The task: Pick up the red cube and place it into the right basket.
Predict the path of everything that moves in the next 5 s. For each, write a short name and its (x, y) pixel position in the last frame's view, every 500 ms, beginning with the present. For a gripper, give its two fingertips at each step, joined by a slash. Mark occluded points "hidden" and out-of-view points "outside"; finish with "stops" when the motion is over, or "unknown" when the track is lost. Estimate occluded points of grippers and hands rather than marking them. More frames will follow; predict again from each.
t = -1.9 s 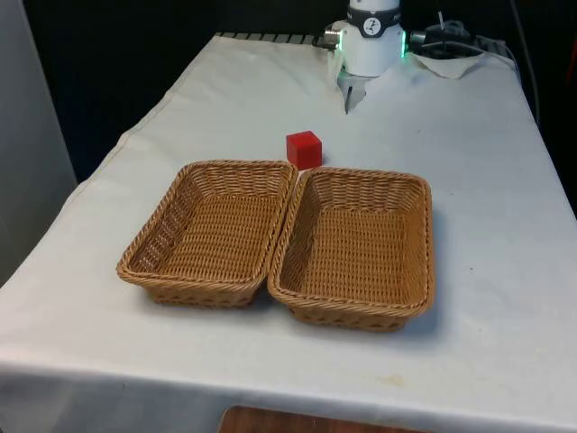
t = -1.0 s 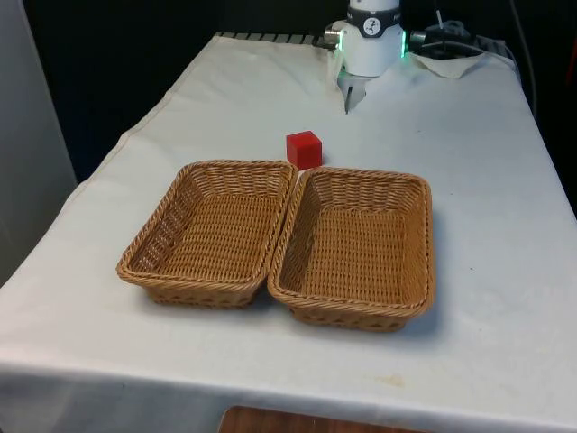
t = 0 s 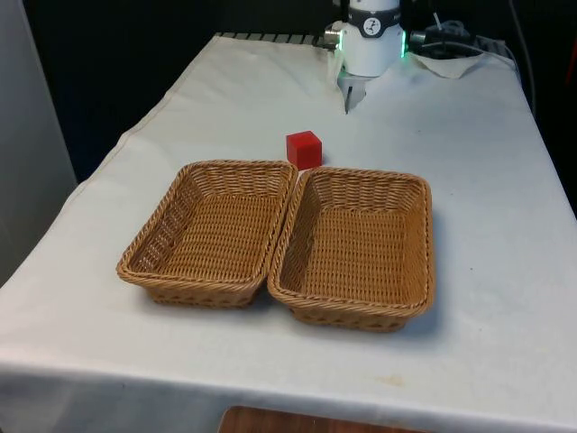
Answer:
black robot gripper: (344, 23)/(407, 26) (344, 35)/(406, 37) (343, 48)/(402, 52) (337, 63)/(391, 69) (328, 76)/(379, 84) (322, 87)/(368, 99) (313, 100)/(357, 114) (303, 110)/(343, 126) (297, 121)/(333, 141) (291, 131)/(323, 153) (285, 132)/(314, 156)

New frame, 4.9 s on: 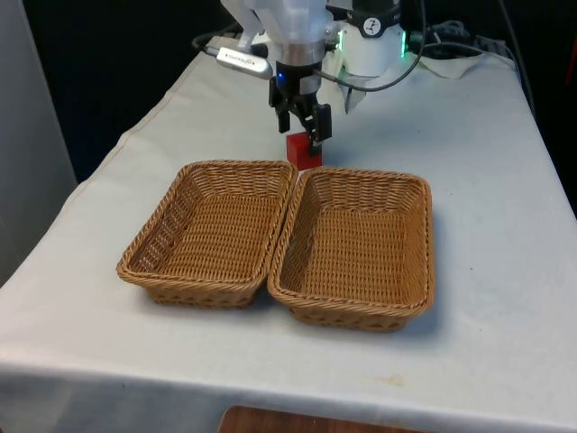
red cube: (304, 150) (304, 150) (302, 148) (299, 145) (298, 134) (294, 112) (282, 93) (263, 81) (249, 87) (240, 107) (233, 127)
black robot gripper: (285, 132)/(315, 155) (285, 135)/(312, 159) (287, 139)/(309, 160) (290, 139)/(306, 157) (288, 128)/(305, 145) (284, 107)/(302, 125) (271, 88)/(290, 107) (252, 76)/(272, 95) (238, 82)/(258, 103) (229, 102)/(251, 125) (221, 121)/(245, 145)

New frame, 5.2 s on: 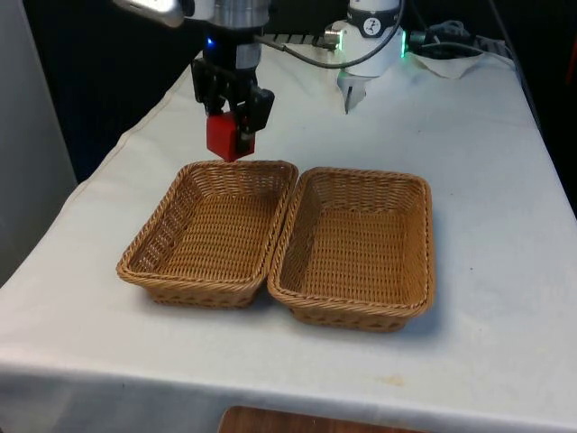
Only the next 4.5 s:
red cube: (231, 135) (220, 152) (222, 177) (227, 204) (231, 221) stops
black robot gripper: (218, 129)/(243, 153) (207, 145)/(233, 170) (210, 169)/(234, 194) (214, 194)/(239, 218) (217, 211)/(242, 235) (208, 208)/(252, 236) (197, 189)/(240, 214) (198, 171)/(247, 193) (214, 153)/(269, 174) (226, 142)/(285, 162)

